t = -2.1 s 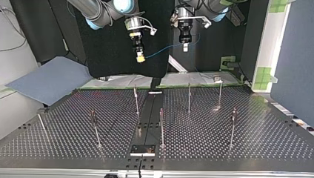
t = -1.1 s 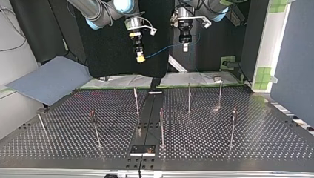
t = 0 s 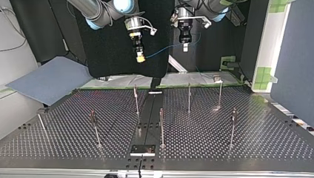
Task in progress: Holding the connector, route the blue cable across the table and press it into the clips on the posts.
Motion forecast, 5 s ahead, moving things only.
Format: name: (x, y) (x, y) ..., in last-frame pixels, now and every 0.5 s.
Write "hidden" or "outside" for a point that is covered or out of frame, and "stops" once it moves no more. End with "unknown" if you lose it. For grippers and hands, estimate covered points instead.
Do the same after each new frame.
blue cable with connector: (184, 45) (184, 45) (184, 45) (184, 43) (187, 43) (188, 45) (190, 51) (195, 53) (205, 58) (215, 66) (222, 78)
robot's left gripper: (185, 51) (185, 51) (185, 51) (189, 46) (192, 44) (189, 54) (194, 59) (203, 60) (214, 66) (230, 75) (240, 89)
robot's right gripper: (141, 59) (141, 59) (141, 59) (141, 60) (143, 55) (148, 58) (156, 68) (164, 76) (171, 78) (174, 86) (177, 98)

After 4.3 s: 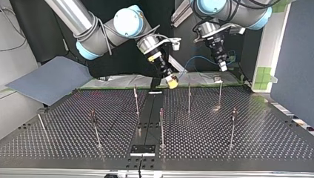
blue cable with connector: (212, 62) (219, 73) (227, 84) (235, 95) (234, 104) (234, 108) (234, 109) (233, 113) (233, 112) (234, 110) (233, 109)
robot's left gripper: (224, 70) (235, 84) (246, 98) (257, 108) (251, 114) (252, 120) (254, 124) (250, 126) (252, 124) (253, 110) (245, 102)
robot's right gripper: (173, 82) (176, 93) (180, 105) (185, 110) (181, 115) (179, 116) (175, 118) (170, 120) (171, 118) (175, 113) (173, 113)

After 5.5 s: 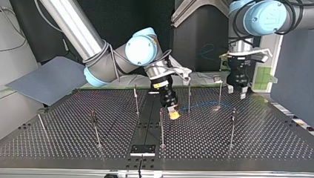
robot's left gripper: (238, 95) (228, 96) (222, 109) (220, 117) (218, 118) (218, 116) (218, 109) (218, 109) (220, 110) (222, 108) (216, 99)
robot's right gripper: (175, 112) (173, 113) (173, 113) (174, 114) (174, 113) (174, 112) (175, 112) (176, 110) (176, 110) (176, 110) (179, 104)

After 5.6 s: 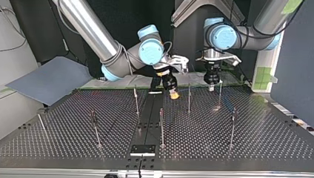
blue cable with connector: (230, 106) (229, 102) (228, 101) (227, 103) (227, 106) (227, 109) (226, 109) stops
robot's left gripper: (212, 90) (204, 87) (202, 85) (201, 88) (203, 97) (207, 106) (207, 101) (205, 93) (202, 85) (190, 79) (177, 82)
robot's right gripper: (174, 92) (171, 84) (169, 84) (166, 87) (161, 91) (156, 95) (156, 95) (154, 95) stops

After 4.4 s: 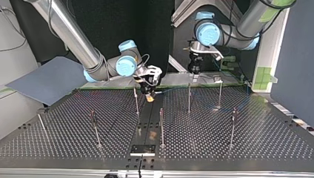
blue cable with connector: (224, 110) (224, 110) (224, 110) (224, 109) (224, 108) (223, 108) (223, 108) (223, 108) (222, 108) (220, 108) (218, 108)
robot's left gripper: (193, 79) (177, 81) (177, 88) (175, 93) (175, 95) (176, 95) (177, 95) (178, 95) (178, 95) (179, 98) (177, 100)
robot's right gripper: (151, 96) (151, 96) (152, 96) (152, 96) (152, 96) (152, 96) (151, 96) (151, 96) (150, 98) (146, 102) (141, 106)

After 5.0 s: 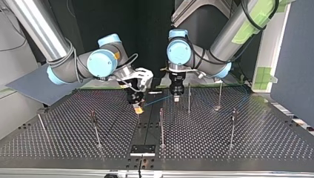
blue cable with connector: (217, 108) (214, 108) (212, 108) (210, 109) (206, 110) (201, 112) (199, 111) (199, 109) stops
robot's left gripper: (177, 100) (175, 102) (177, 106) (179, 113) (179, 123) (182, 129) (183, 127) (179, 117) (176, 105) (168, 99) (151, 97)
robot's right gripper: (141, 107) (136, 111) (134, 113) (136, 112) (132, 116) (123, 120) (117, 123) (119, 122) (117, 122) stops

